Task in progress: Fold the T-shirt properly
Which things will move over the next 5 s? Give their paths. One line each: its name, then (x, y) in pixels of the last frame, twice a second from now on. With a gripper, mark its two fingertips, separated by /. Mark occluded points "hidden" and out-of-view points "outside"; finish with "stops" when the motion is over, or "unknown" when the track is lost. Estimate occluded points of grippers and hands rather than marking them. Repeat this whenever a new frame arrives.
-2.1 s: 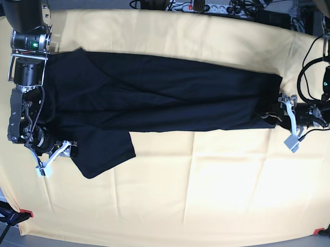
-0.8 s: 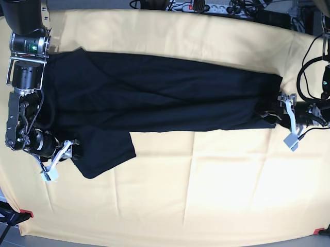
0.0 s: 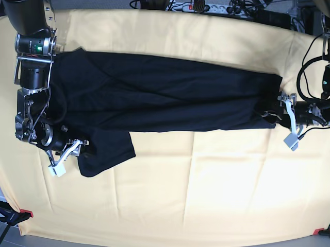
dark navy T-shirt: (145, 100) (145, 99) (145, 96) (146, 93) stops
robot's left gripper: (259, 118)/(251, 110) (259, 118)/(251, 110) (259, 118)/(251, 111) (259, 118)/(251, 111) (260, 118)/(251, 111) (280, 122)/(271, 114) (300, 134)/(291, 128) (317, 127)/(308, 129) (291, 113)/(282, 115) (274, 109)/(265, 110) (270, 109)/(262, 110)
robot's right gripper: (99, 154)/(89, 154) (96, 154)/(95, 154) (95, 124)/(94, 125) (91, 98)/(90, 99) (90, 86)/(89, 88) (81, 81)/(70, 95) (81, 99)/(81, 100) (90, 88)/(89, 89) (85, 92)/(85, 93) stops

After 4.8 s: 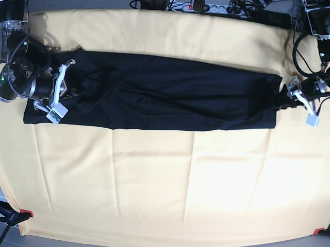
dark navy T-shirt: (145, 91) (147, 92) (148, 93) (150, 94) (166, 95) (160, 94) (151, 93) (144, 92) (137, 91) stops
robot's left gripper: (272, 108)/(264, 110) (267, 109)/(261, 109) (266, 107)/(263, 107) (275, 116)/(274, 116) (293, 119)/(292, 120) (280, 120)/(279, 120) (248, 123)/(247, 123) (219, 116)/(219, 115) (197, 116)/(197, 115) (187, 116)/(182, 108) (235, 149)/(229, 143)
robot's right gripper: (85, 92)/(85, 93) (85, 92)/(85, 93) (85, 92)/(85, 93) (86, 92)/(85, 93) (87, 92)/(86, 93) (94, 92)/(93, 93) (97, 92)/(96, 93) stops

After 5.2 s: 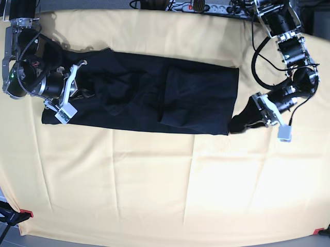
dark navy T-shirt: (136, 92) (136, 92) (136, 92) (136, 92) (137, 93) (136, 94) (130, 96) (125, 98) (121, 102) (145, 105) (165, 106)
robot's left gripper: (225, 133)/(225, 133) (197, 113)/(197, 113) (203, 115)/(203, 115) (203, 115)/(203, 115) (203, 115)/(203, 115) (203, 115)/(203, 115) (203, 115)/(203, 115) (230, 140)/(230, 140) (251, 123)/(251, 122) (248, 105)/(248, 105) (248, 105)/(248, 105)
robot's right gripper: (97, 93)/(96, 94) (89, 118)/(82, 124) (38, 96)/(25, 95) (57, 91)/(47, 89) (90, 92)/(80, 93) (99, 92)/(90, 95) (96, 95)/(94, 95) (77, 107)/(76, 108) (61, 121)/(59, 122) (116, 126)/(114, 128) (174, 122)/(171, 125)

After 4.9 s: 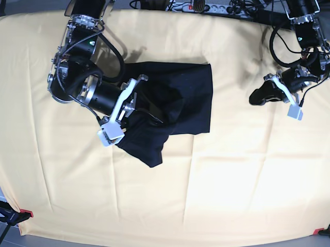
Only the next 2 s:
dark navy T-shirt: (163, 105) (172, 106) (181, 100) (185, 98) (185, 98)
robot's left gripper: (248, 105)/(248, 105) (247, 106)/(247, 106) (248, 106)/(247, 106) (253, 106)/(253, 106) (187, 59)/(187, 58)
robot's right gripper: (165, 123)/(163, 126) (221, 99)/(207, 120) (213, 111)/(200, 135) (184, 133)/(183, 133) (166, 150)/(165, 151)

